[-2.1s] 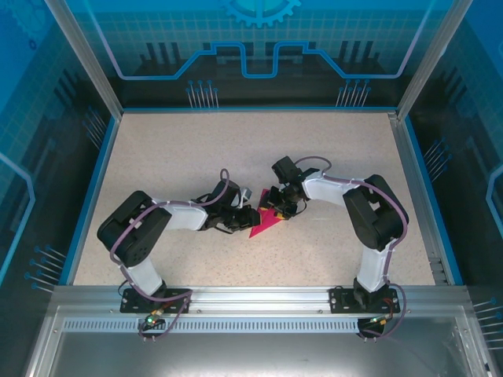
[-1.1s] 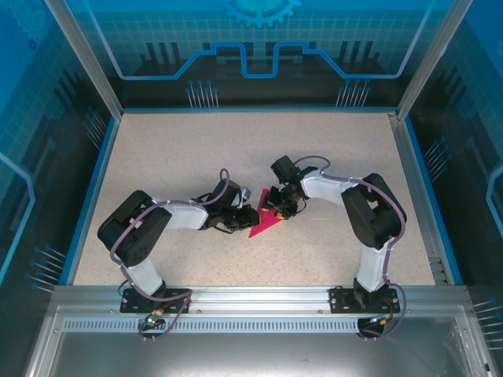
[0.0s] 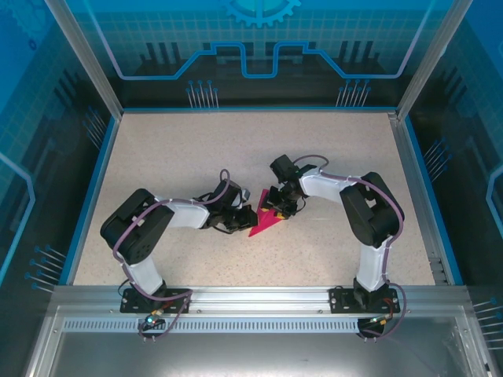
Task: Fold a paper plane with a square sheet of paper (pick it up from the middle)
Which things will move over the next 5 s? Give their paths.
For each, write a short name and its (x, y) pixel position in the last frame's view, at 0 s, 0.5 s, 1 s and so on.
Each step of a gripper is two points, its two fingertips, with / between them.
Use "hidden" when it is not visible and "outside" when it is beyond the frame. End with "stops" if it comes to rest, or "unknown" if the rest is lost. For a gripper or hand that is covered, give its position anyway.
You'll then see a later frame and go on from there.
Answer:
robot's right gripper: (266, 212)/(276, 217) (268, 202)/(279, 207) (267, 209)/(276, 212) (266, 211)/(276, 214) (267, 211)/(277, 214) (267, 211)/(277, 215) (268, 211)/(277, 215) (269, 212)/(277, 215) (270, 213)/(277, 215) (271, 207)/(279, 210) (266, 207)/(267, 207)

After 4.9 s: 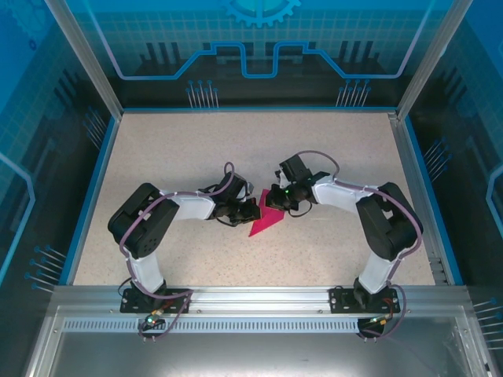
robot's right gripper: (267, 205)/(268, 206) (265, 212)/(265, 212) (271, 206)/(271, 206) (263, 208)/(264, 208) (274, 198)/(275, 199) (277, 184)/(278, 184) (266, 203)/(267, 203) (276, 196)/(276, 196) (272, 191)/(272, 191) (264, 211)/(264, 211) (264, 212)/(264, 212)

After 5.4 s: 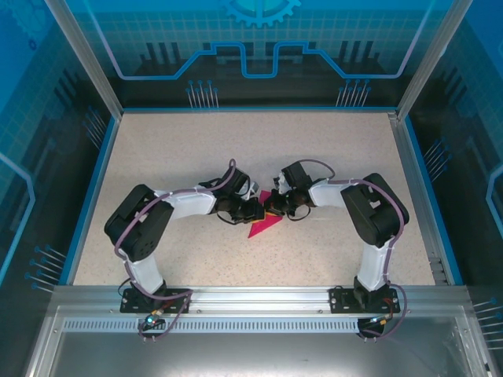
robot's left gripper: (262, 220)/(264, 219) (260, 225)/(261, 225) (257, 226)/(259, 226) (254, 231)/(255, 230) (252, 230)/(254, 230) (250, 233)/(252, 233) (248, 233)/(250, 233) (245, 235)/(247, 235) (245, 233)/(248, 233) (253, 228)/(254, 228) (251, 231)/(251, 231)

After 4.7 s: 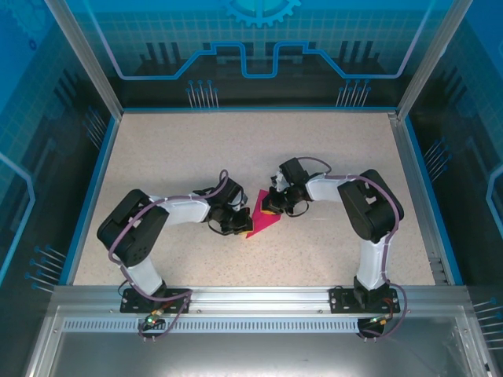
robot's left gripper: (251, 231)/(251, 231) (251, 231)/(251, 231) (251, 231)/(251, 231) (251, 231)/(251, 231) (251, 231)/(251, 231) (251, 231)/(251, 231) (251, 231)/(251, 230) (255, 221)/(258, 220) (255, 226)/(256, 226) (248, 234)/(249, 234) (242, 240)/(243, 240)
robot's right gripper: (263, 211)/(263, 211) (257, 214)/(257, 214) (255, 222)/(256, 222) (261, 217)/(261, 217) (276, 192)/(277, 192) (273, 191)/(273, 191) (262, 210)/(262, 210) stops

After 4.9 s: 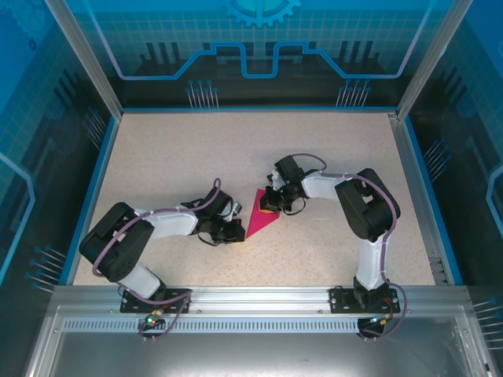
pink folded paper: (264, 210) (266, 209) (266, 209) (265, 209) (263, 204) (256, 186) (254, 182) (256, 183) (238, 185) (220, 190) (224, 198)
robot's left gripper: (243, 240)/(244, 240) (239, 218)/(246, 216) (225, 212)/(242, 206) (222, 211)/(241, 203) (222, 210)/(242, 198) (240, 200)/(254, 188) (248, 194)/(255, 186) (250, 190)/(252, 188) (238, 193)/(239, 192) (210, 193)/(212, 193) (219, 203)/(228, 204)
robot's right gripper: (261, 210)/(261, 210) (261, 200)/(267, 202) (271, 203)/(280, 207) (264, 201)/(272, 205) (259, 200)/(260, 200) (255, 176)/(255, 177) (252, 173)/(253, 174) (255, 175)/(256, 177) (265, 178)/(278, 186) (280, 180)/(301, 188) (282, 184)/(304, 192)

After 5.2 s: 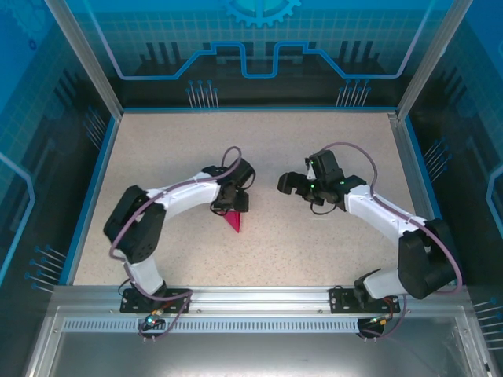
pink folded paper: (231, 202) (237, 205) (240, 206) (246, 208) (249, 208) (252, 208) stops
robot's left gripper: (225, 207)/(241, 207) (198, 200)/(220, 189) (183, 210)/(203, 194) (186, 208)/(206, 192) (195, 209)/(213, 193) (215, 213)/(231, 200) (230, 222)/(243, 212) (239, 220)/(249, 212) (244, 218)/(251, 212) (240, 218)/(249, 211) (240, 220)/(249, 213)
robot's right gripper: (281, 186)/(303, 194) (242, 201)/(258, 202) (221, 217)/(234, 216) (239, 226)/(250, 221) (247, 216)/(259, 215) (254, 213)/(264, 215) (258, 213)/(267, 216) stops

